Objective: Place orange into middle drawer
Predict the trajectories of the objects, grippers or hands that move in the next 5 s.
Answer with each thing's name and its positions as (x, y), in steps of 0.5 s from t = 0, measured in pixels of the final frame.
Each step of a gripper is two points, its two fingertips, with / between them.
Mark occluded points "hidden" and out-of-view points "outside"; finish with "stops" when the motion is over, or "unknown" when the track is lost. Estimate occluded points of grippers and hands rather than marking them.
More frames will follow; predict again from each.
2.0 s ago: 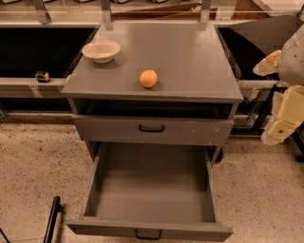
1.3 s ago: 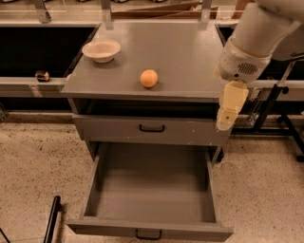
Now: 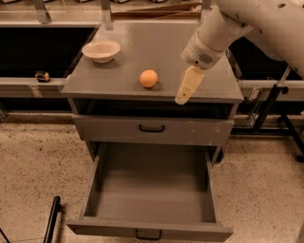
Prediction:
orange: (149, 79) (149, 79) (149, 79) (149, 79) (149, 79) (149, 79) (148, 80) (150, 78) (151, 76) (153, 73) (149, 84)
robot gripper with yellow fingers: (180, 102)/(182, 57) (159, 88)/(166, 47) (145, 84)/(155, 47) (138, 86)/(149, 53) (136, 87)/(145, 59) (135, 87)/(142, 67) (135, 85)/(139, 74) (138, 84)/(141, 74) (140, 82)/(142, 72) (141, 80)/(144, 68) (137, 90)/(140, 78)

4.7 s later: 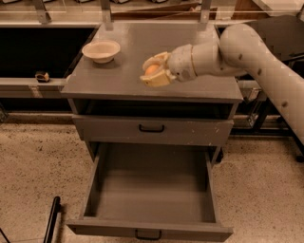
orange: (153, 73) (147, 90) (140, 107) (135, 122) (133, 132) (133, 153) (136, 178) (138, 177) (140, 176) (140, 177) (139, 181)
robot gripper with yellow fingers: (142, 79)/(144, 67) (134, 95)/(138, 84) (127, 112)/(131, 100) (122, 126)/(127, 115) (121, 134)/(126, 124) (122, 157)/(126, 147) (126, 182)/(129, 171) (129, 183)/(131, 172) (132, 183)/(132, 172) (134, 185)/(133, 173) (133, 190)/(131, 177)

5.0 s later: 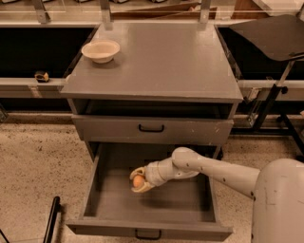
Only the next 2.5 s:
robot gripper with yellow fingers: (133, 190)/(131, 177) (131, 191)/(130, 179) (132, 193)/(130, 181) (133, 194)/(131, 183) (134, 195)/(131, 181) (134, 196)/(131, 179)

